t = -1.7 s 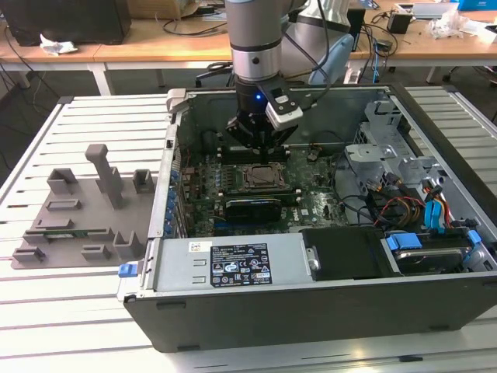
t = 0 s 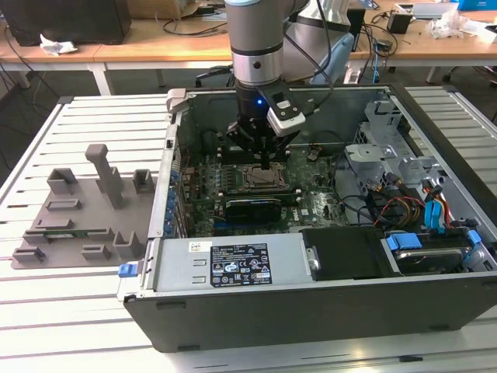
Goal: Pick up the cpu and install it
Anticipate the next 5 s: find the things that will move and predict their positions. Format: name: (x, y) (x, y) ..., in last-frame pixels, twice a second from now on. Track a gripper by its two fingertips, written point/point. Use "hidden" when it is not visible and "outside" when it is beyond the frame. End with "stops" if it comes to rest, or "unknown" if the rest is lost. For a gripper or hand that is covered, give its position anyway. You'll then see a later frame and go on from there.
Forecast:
gripper: (266, 170)/(266, 170) (266, 172)/(266, 172) (267, 175)/(267, 175) (268, 179)/(267, 179) (268, 181)/(268, 181) (267, 182)/(267, 182) (267, 183)/(266, 183) (259, 184)/(259, 184) stops

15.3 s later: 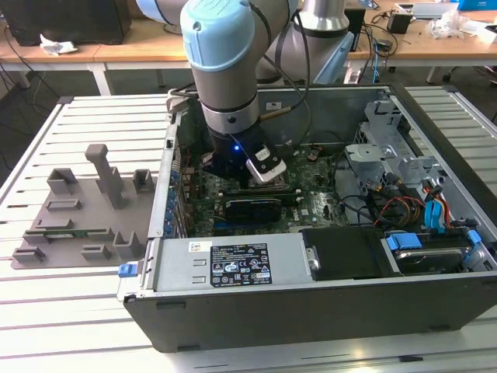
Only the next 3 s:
gripper: (246, 189)/(245, 189) (250, 185)/(250, 185) (254, 179)/(254, 179) (262, 176)/(262, 176) (264, 173)/(264, 173) stops

